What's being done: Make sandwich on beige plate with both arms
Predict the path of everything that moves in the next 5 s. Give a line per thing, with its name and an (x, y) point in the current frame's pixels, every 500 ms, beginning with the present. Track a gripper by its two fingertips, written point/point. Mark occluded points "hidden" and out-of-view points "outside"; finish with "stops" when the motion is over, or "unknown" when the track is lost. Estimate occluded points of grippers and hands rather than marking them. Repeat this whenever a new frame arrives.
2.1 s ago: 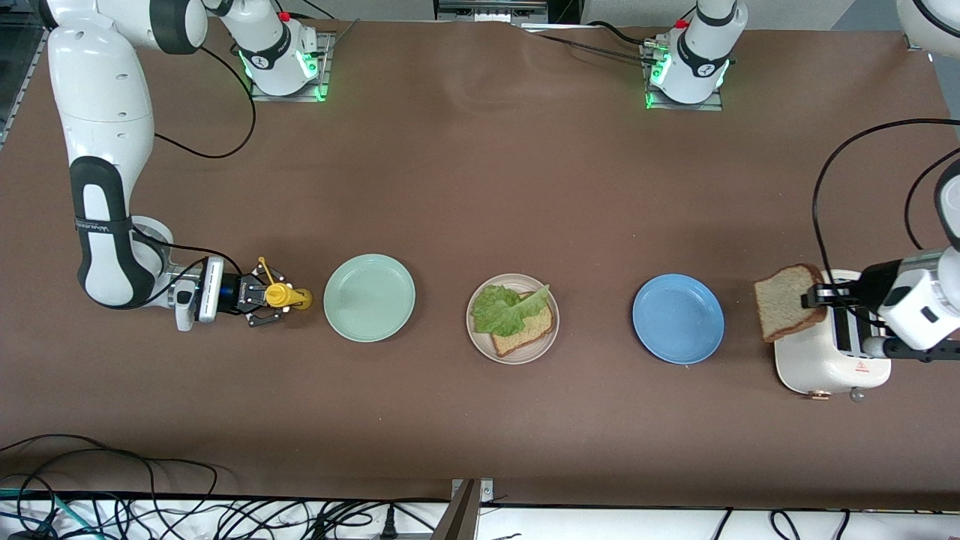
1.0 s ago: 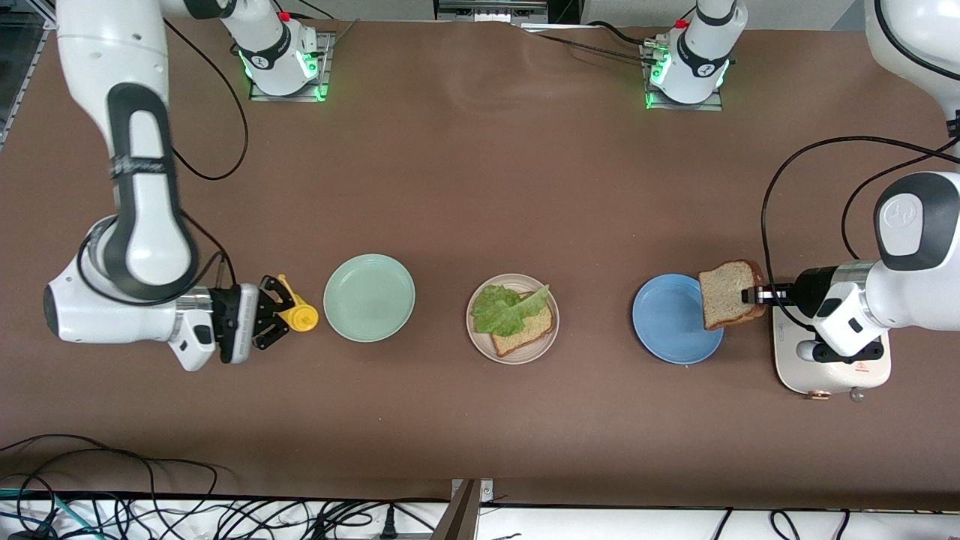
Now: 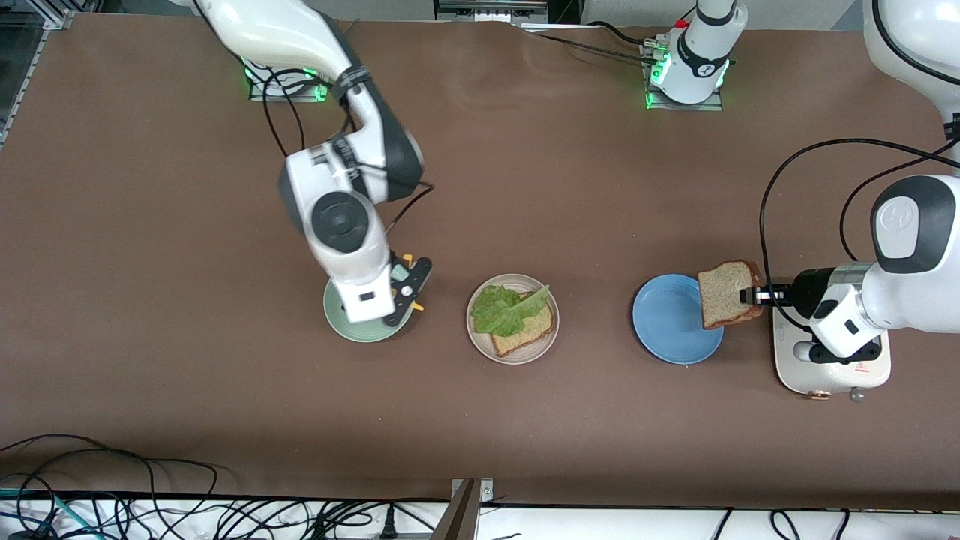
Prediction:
yellow mustard bottle: (399, 293) (410, 280) (421, 268) (425, 266) (413, 272) (383, 285) (371, 312) (321, 318) (286, 296) (282, 279) (288, 276)
slice of bread: (729, 294) (729, 294) (726, 293) (724, 293) (723, 293) (703, 292) (647, 291) (598, 291) (564, 296) (527, 309) (512, 312)
robot's left gripper: (741, 295)/(746, 295) (740, 295)/(745, 295) (739, 295)/(744, 295) (734, 295)/(738, 295) (733, 295)/(738, 295) (716, 295)/(720, 295) (662, 294)/(665, 294) (616, 296)/(618, 296) (581, 302)/(583, 301) (542, 314)/(544, 313) (529, 315)/(531, 314)
robot's right gripper: (371, 294)/(373, 292) (389, 286)/(390, 284) (411, 277)/(411, 275) (414, 274)/(415, 272) (404, 280)/(405, 278) (384, 290)/(385, 288) (358, 309)/(359, 306) (322, 316)/(323, 313) (300, 297)/(300, 295) (296, 283)/(296, 281) (304, 277)/(304, 275)

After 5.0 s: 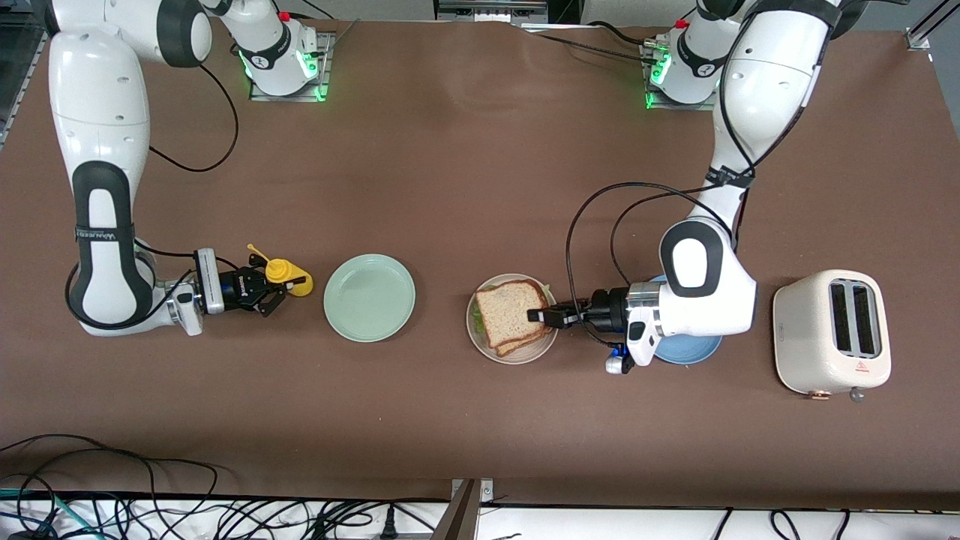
robot's left gripper: (528, 315)/(530, 314) (523, 308)/(525, 307) (525, 306)/(528, 305) (526, 311)/(544, 304) (538, 319)/(559, 311) (546, 325)/(566, 317) (585, 328)/(613, 323) (627, 310)/(665, 309) (675, 295)/(717, 294) (697, 282)/(741, 279) (719, 257)/(767, 255)
robot's right gripper: (305, 277)/(304, 275) (309, 277)/(309, 275) (307, 280)/(306, 275) (304, 295)/(299, 263) (279, 301)/(274, 262) (255, 296)/(250, 257) (237, 299)/(232, 257) (210, 307)/(211, 266) (182, 292)/(208, 261) (165, 245)/(214, 226) (190, 241)/(240, 231)

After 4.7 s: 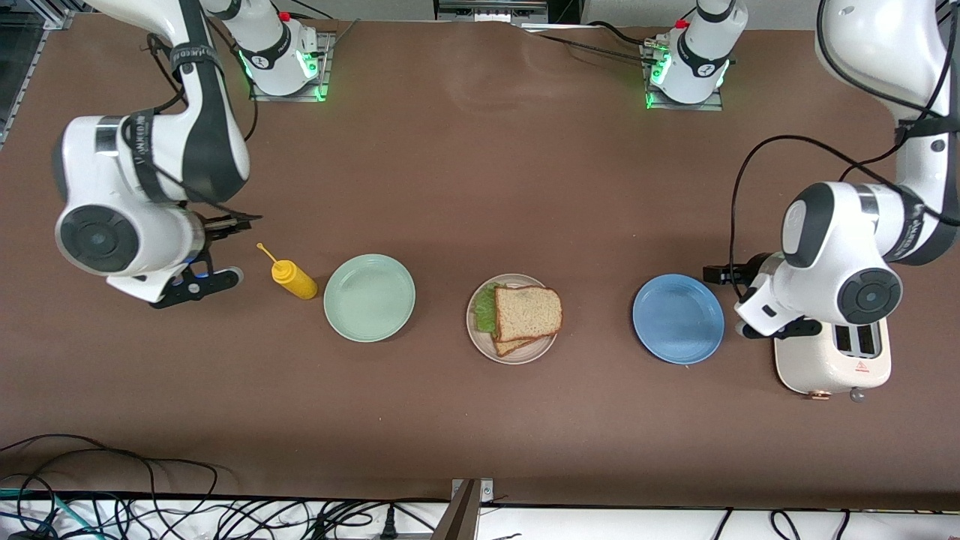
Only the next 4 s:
robot's left gripper: (709, 270)/(755, 268) (727, 242)/(777, 239) (746, 211)/(799, 208) (752, 195)/(805, 192) (764, 185)/(819, 179) (755, 186)/(808, 179) (746, 186)/(797, 180) (761, 182)/(814, 176) (798, 150)/(858, 145)
robot's right gripper: (181, 240)/(233, 226) (173, 239)/(221, 235) (136, 214)/(187, 221) (106, 188)/(159, 195) (84, 184)/(139, 191) (82, 189)/(138, 196) (81, 189)/(137, 195) stops

